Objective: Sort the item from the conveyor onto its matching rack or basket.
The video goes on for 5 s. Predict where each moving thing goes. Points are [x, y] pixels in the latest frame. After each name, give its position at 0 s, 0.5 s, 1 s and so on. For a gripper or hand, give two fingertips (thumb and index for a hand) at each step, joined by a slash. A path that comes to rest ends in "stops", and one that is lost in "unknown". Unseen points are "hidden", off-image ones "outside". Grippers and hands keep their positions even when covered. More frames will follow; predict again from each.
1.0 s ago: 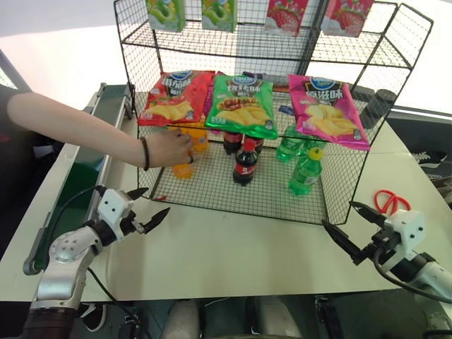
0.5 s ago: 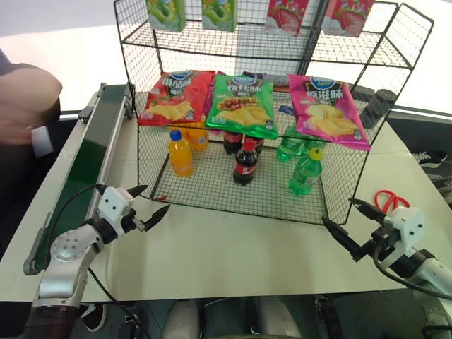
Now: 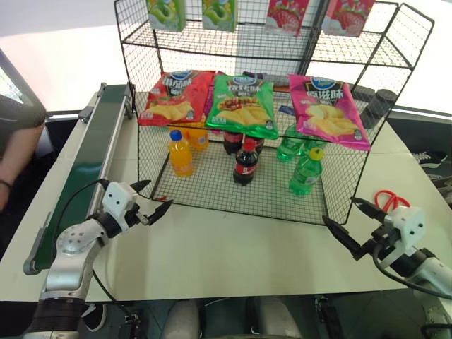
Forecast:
green soda bottle with yellow cap: [306, 172] [306, 172] [305, 173] [302, 175] [225, 135] [148, 94] [102, 74] [96, 89] [89, 106] [77, 130] [62, 162]
left gripper: [151, 180]/[173, 200] [152, 179]/[174, 198] [151, 181]/[174, 200] [151, 182]/[174, 201] [136, 178]/[160, 193] [121, 174]/[147, 186] [93, 174]/[123, 178] [58, 177]/[90, 174] [56, 180]/[89, 174] [59, 180]/[91, 175] [59, 180]/[87, 175]
right gripper: [322, 215]/[350, 197] [322, 212]/[350, 194] [319, 211]/[346, 193] [317, 211]/[344, 193] [312, 206]/[339, 188] [308, 201]/[334, 182] [291, 201]/[315, 180] [242, 215]/[261, 188] [227, 227]/[243, 197] [223, 232]/[239, 201] [223, 232]/[239, 201]
human hand: outside [119, 127]/[133, 138] [225, 140]/[238, 146] [306, 161]/[316, 163] [221, 120]/[231, 120] [136, 78]/[146, 77] [86, 54]/[97, 52] outside outside outside outside

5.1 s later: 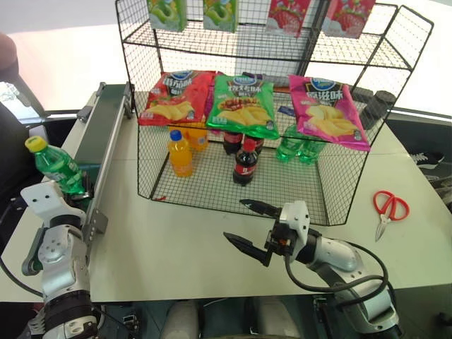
green soda bottle with yellow cap: [59, 168] [103, 177] [161, 184] [235, 200] [241, 201] [268, 192] [305, 180] [309, 173] stops
left gripper: [59, 179]/[86, 174] [100, 182]/[128, 185] [151, 185]/[183, 196] [242, 197]/[249, 222] [244, 197]/[251, 222] [229, 187]/[242, 218] [216, 183]/[231, 209] [220, 182]/[235, 208] [220, 179]/[236, 205] [205, 180]/[221, 205] [188, 184]/[202, 208]
right gripper: [223, 232]/[239, 201] [224, 226]/[241, 195] [226, 218]/[242, 187] [220, 215]/[239, 184] [225, 210]/[239, 188] [253, 194]/[273, 179] [291, 174]/[318, 171] [296, 167]/[325, 166] [291, 175]/[323, 169] [299, 201]/[330, 186] [321, 224]/[350, 204]

